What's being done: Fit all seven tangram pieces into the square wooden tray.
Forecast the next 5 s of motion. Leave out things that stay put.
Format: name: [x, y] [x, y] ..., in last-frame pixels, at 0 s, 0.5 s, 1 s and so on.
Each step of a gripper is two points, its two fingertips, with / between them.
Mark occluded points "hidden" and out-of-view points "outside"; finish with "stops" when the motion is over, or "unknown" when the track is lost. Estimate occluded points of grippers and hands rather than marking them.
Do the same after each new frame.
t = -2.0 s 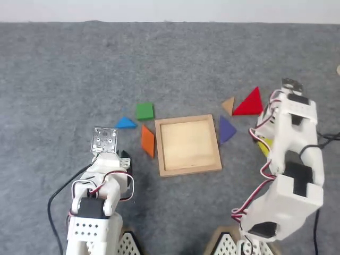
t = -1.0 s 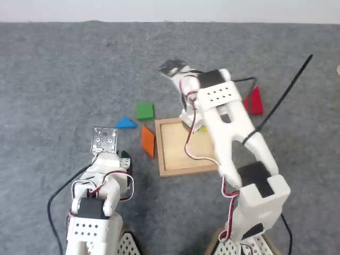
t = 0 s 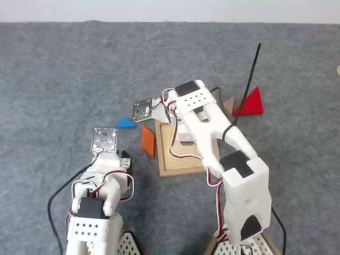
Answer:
red triangle: [251, 105] [251, 105] [251, 105] [251, 105] [251, 105] [251, 105] [255, 107] [259, 109] [259, 109] [260, 116] [259, 126]
right gripper: [185, 138]/[184, 124] [186, 140]/[184, 124] [184, 139]/[182, 123] [223, 123]/[229, 111] [254, 109]/[267, 102] [249, 100]/[265, 101] [250, 106]/[266, 103] [251, 113]/[267, 106] [252, 113]/[267, 106] [248, 128]/[268, 115] [250, 130]/[269, 119]

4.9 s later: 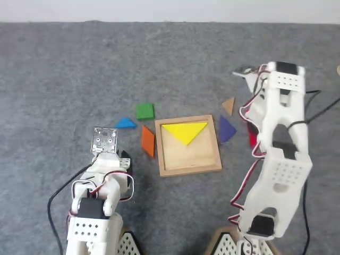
red triangle: [259, 126] [259, 129] [257, 130] [255, 137] [256, 150] [257, 151] [258, 152] stops
right gripper: [250, 128]/[269, 117] [247, 137]/[266, 126] [245, 137]/[265, 127] [244, 135]/[264, 125] [245, 128]/[265, 120] [247, 137]/[267, 130] [248, 146]/[268, 139] [248, 141]/[269, 135] [248, 133]/[268, 127] [248, 143]/[269, 136] [249, 152]/[269, 145]

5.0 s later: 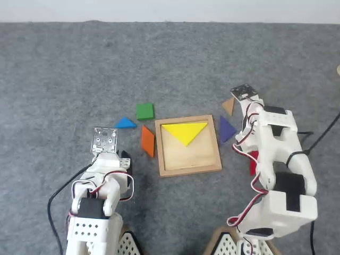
red triangle: [259, 154] [264, 155] [265, 155] [256, 149] [247, 144] [230, 140] [198, 140] [173, 146] [175, 147] [176, 149] [186, 145]
right gripper: [249, 152]/[269, 145] [256, 154]/[272, 149] [257, 154]/[272, 150] [249, 149]/[263, 145] [240, 143]/[255, 140] [223, 140]/[237, 136] [191, 141]/[204, 136] [166, 147]/[180, 142] [167, 149]/[181, 143] [168, 150]/[182, 145] [183, 139]/[198, 136]

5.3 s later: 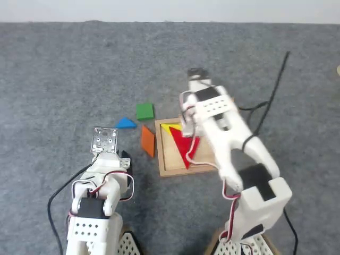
red triangle: [185, 145] [182, 147] [169, 150] [169, 150] [169, 150] [167, 148] [174, 142] [176, 145] [176, 148] stops
right gripper: [190, 133]/[206, 131] [197, 141]/[210, 139] [185, 151]/[194, 148] [172, 156]/[186, 148] [164, 158]/[177, 147] [161, 154]/[173, 143] [167, 146]/[180, 139] [169, 147]/[183, 141] [181, 145]/[195, 141] [190, 142]/[202, 140] [192, 141]/[202, 139]

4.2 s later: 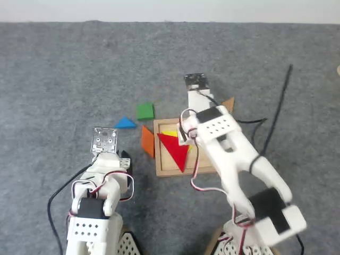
yellow triangle: [184, 137] [183, 134] [183, 131] [182, 130] [182, 130] [179, 130] stops
red triangle: [176, 148] [176, 148] [175, 149] [175, 149] [174, 149] [168, 149] [164, 148] [161, 147] [160, 146] stops
right gripper: [189, 142]/[202, 140] [191, 142]/[202, 139] [193, 141]/[202, 139] [192, 143]/[201, 142] [190, 148]/[198, 146] [183, 154]/[190, 151] [175, 158]/[182, 155] [171, 156]/[178, 154] [171, 149]/[178, 147] [167, 146]/[174, 143] [164, 144]/[171, 142]

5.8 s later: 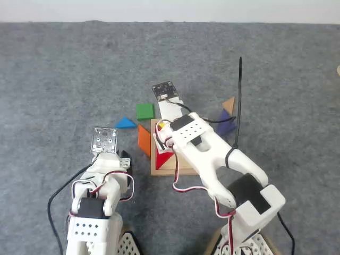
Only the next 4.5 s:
left gripper: [121, 152]/[124, 151] [121, 152]/[124, 151] [121, 152]/[124, 151] [121, 152]/[124, 151] [125, 153]/[129, 153] [130, 154]/[133, 155] [134, 155]/[138, 157] [135, 147]/[143, 149] [136, 138]/[149, 142] [137, 134]/[152, 137]
right gripper: [166, 147]/[173, 145] [161, 151]/[168, 148] [215, 122]/[222, 120] [236, 129]/[243, 127] [239, 136]/[246, 135] [243, 143]/[248, 142] [246, 150]/[251, 149] [246, 153]/[251, 152] [246, 156]/[251, 155] [246, 157]/[251, 157]

